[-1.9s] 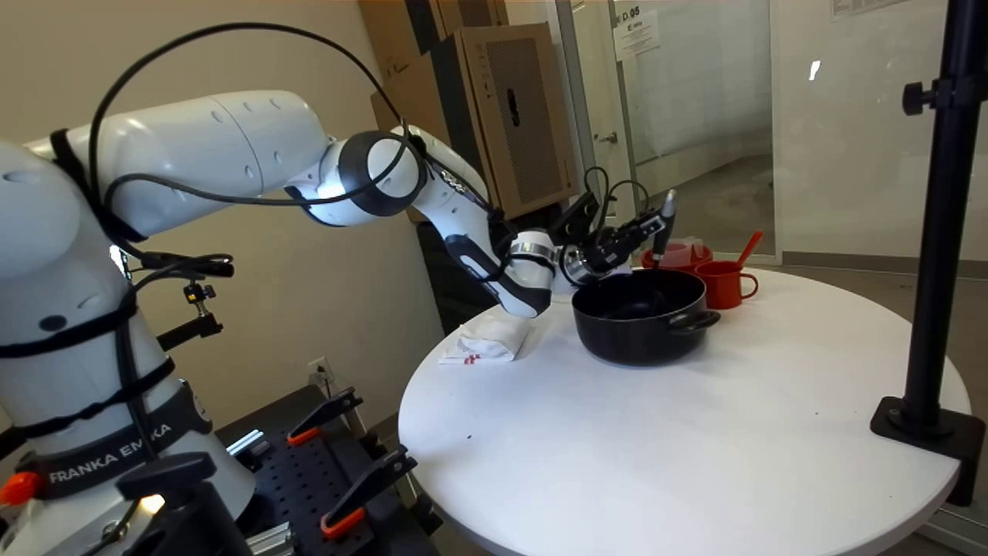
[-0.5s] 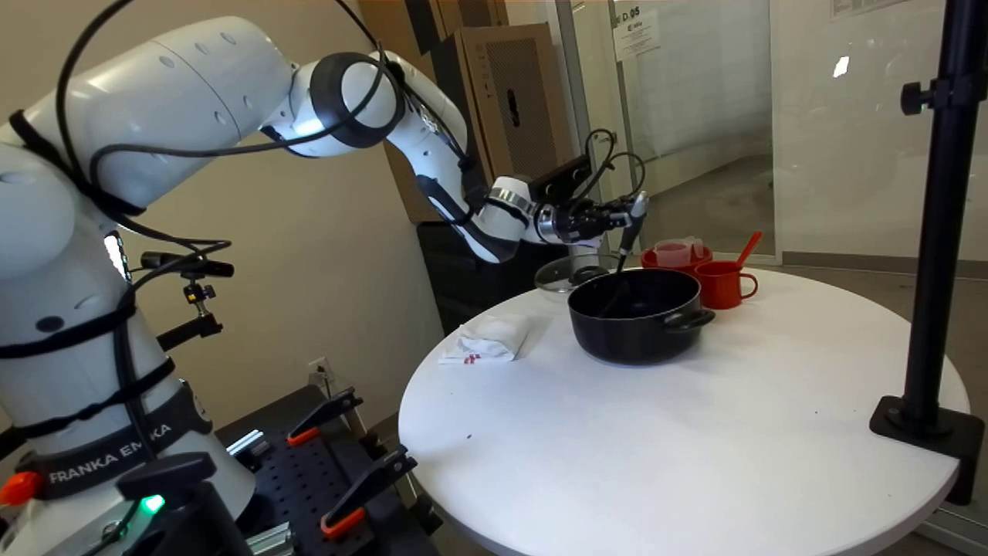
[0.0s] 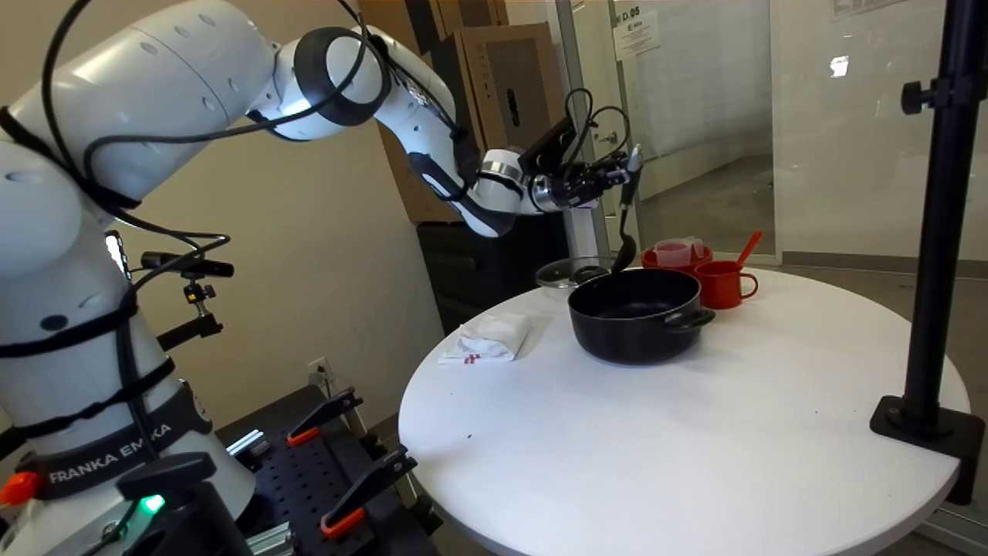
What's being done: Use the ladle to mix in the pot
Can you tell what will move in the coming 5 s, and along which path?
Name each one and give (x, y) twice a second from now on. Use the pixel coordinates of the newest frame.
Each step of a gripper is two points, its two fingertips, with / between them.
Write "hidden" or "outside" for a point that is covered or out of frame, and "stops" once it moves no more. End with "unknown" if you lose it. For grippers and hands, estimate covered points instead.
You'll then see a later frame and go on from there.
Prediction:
black ladle with silver handle tip: (627, 213) (621, 215) (629, 211) (641, 218) (638, 237) (625, 253) (612, 269) (600, 285) (594, 295) stops
black pot: (638, 315) (638, 315) (638, 315) (638, 315) (636, 316) (634, 317) (632, 318) (620, 320) (609, 322) stops
gripper: (641, 159)/(629, 171) (628, 158)/(620, 168) (629, 151)/(625, 160) (627, 154)/(625, 164) (638, 177)/(635, 187) (631, 204)/(623, 212) (624, 222)/(613, 229) (626, 245)/(611, 252) (616, 272)/(599, 278) (615, 283)/(597, 288) (623, 273)/(606, 279)

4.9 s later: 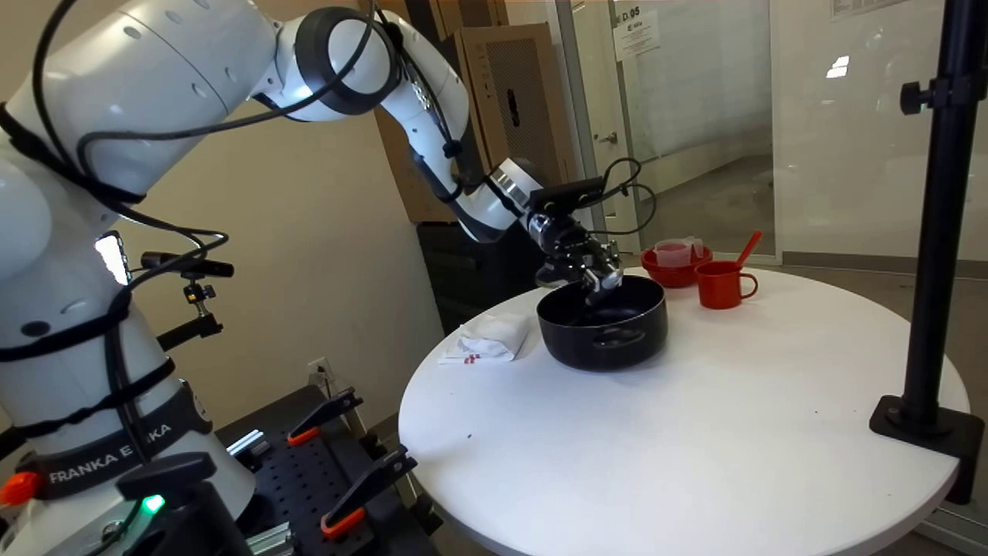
black ladle with silver handle tip: (593, 301) (604, 282) (626, 262) (634, 250) (607, 261) (579, 282) (583, 306) (590, 320) stops
gripper: (621, 279)/(603, 284) (627, 257)/(610, 264) (633, 220)/(617, 229) (638, 186)/(624, 197) (619, 210)/(605, 218) (597, 250)/(581, 255) (605, 295)/(587, 297) (619, 327)/(601, 327) (628, 318)/(587, 320) (628, 287)/(583, 292) (619, 224)/(582, 235)

